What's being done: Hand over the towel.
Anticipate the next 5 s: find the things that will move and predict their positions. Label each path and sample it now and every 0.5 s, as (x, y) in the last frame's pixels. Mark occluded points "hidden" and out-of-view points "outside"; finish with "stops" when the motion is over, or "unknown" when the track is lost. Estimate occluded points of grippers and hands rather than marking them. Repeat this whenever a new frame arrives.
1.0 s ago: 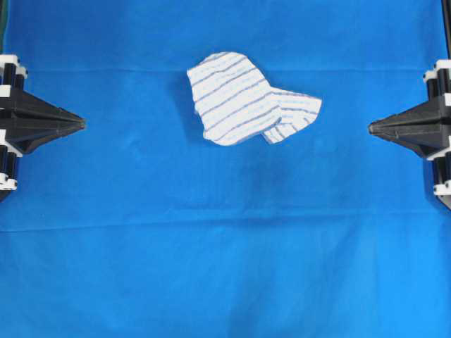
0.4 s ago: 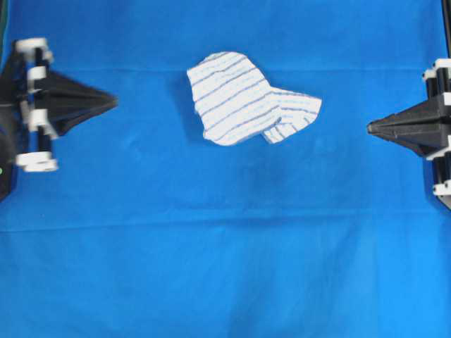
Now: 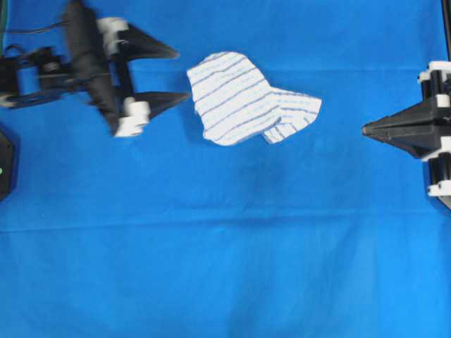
white towel with blue stripes: (245, 101) (245, 100) (243, 98) (245, 94) (235, 129) (225, 163) (224, 163) (218, 163) (201, 161) (204, 158) (245, 156)
robot's left gripper: (171, 75) (211, 92) (209, 97) (213, 82) (192, 137) (187, 151) (188, 151) (188, 152) (188, 154) (191, 157) (169, 152)
robot's right gripper: (380, 131) (367, 136) (362, 138) (362, 136) (369, 134) (369, 133) (332, 153) (251, 158) (217, 154) (218, 153) (258, 149)

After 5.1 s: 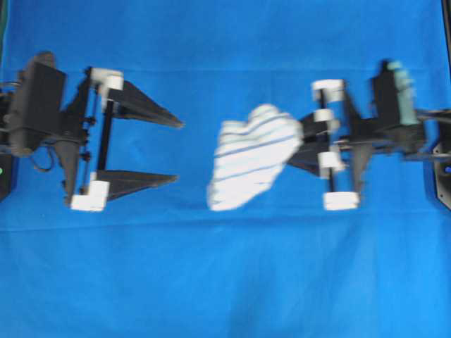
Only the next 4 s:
white towel with blue stripes: (252, 156) (293, 145) (248, 131) (226, 136) (228, 138) stops
robot's left gripper: (162, 150) (133, 144) (136, 144) (136, 142) (136, 141) (136, 141) (137, 136) (132, 135) (60, 130)
robot's right gripper: (272, 148) (313, 137) (259, 114) (250, 133) (250, 133) (261, 106) (333, 84) (343, 87) (421, 96)

